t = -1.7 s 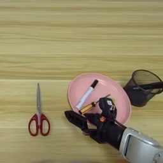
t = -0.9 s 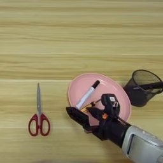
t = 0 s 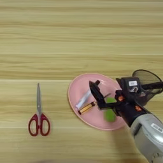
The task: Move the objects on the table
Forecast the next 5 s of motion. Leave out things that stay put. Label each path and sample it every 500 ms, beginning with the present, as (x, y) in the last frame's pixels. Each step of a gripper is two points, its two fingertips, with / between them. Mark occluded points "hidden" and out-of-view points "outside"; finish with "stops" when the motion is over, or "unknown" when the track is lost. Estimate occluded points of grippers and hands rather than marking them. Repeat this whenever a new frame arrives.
black marker: (150, 86) (150, 86) (150, 86) (150, 86) (150, 86) (150, 86) (150, 86) (150, 86) (150, 86) (150, 85) (151, 80)
black robot gripper: (90, 81)/(116, 78) (111, 74)/(136, 73) (132, 67)/(155, 68) (145, 67)/(162, 69) (149, 71)/(162, 74) (149, 74)/(162, 76) (148, 73)/(162, 76) (146, 75)/(162, 77) (148, 77)/(159, 79) (152, 77)/(160, 79) (154, 72)/(162, 74)

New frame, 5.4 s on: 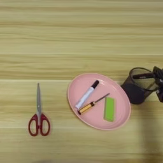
white marker with black cap: (87, 94) (87, 94) (87, 94) (87, 94) (87, 94) (87, 94) (87, 94) (87, 94) (83, 91) (90, 97) (89, 97)
black marker: (152, 75) (152, 71) (154, 67) (146, 64) (131, 69) (123, 78) (117, 86) (113, 87) (100, 95) (102, 105) (102, 105)
black robot gripper: (155, 67)/(162, 69) (156, 62)/(162, 64) (158, 58)/(162, 60) (149, 55)/(156, 56) (131, 60)/(140, 61) (120, 69)/(129, 69) (112, 78)/(120, 77) (107, 80)/(115, 79) (94, 90)/(103, 87) (89, 94)/(105, 91) (86, 94)/(110, 90)

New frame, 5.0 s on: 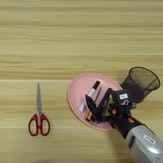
black robot gripper: (86, 94)/(110, 90) (85, 94)/(111, 89) (113, 74)/(143, 72) (135, 68)/(159, 67) (145, 70)/(162, 70) (145, 73)/(162, 73) (144, 73)/(162, 74) (143, 74)/(162, 76) (142, 76)/(162, 78) (141, 77)/(155, 80) (145, 80)/(153, 84)

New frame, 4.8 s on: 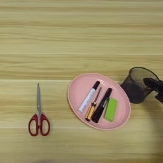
black mesh pen holder: (140, 85) (139, 85) (144, 90) (149, 97) (151, 99) (152, 100) stops
black robot gripper: (143, 79)/(153, 83) (146, 81)/(152, 85) (153, 87)/(158, 90) (160, 93)/(162, 96) (160, 92)/(162, 97) (159, 90)/(162, 97) (158, 86)/(162, 94) (157, 81)/(162, 87) (152, 66)/(162, 70) (142, 57)/(162, 58) (124, 51)/(152, 50)

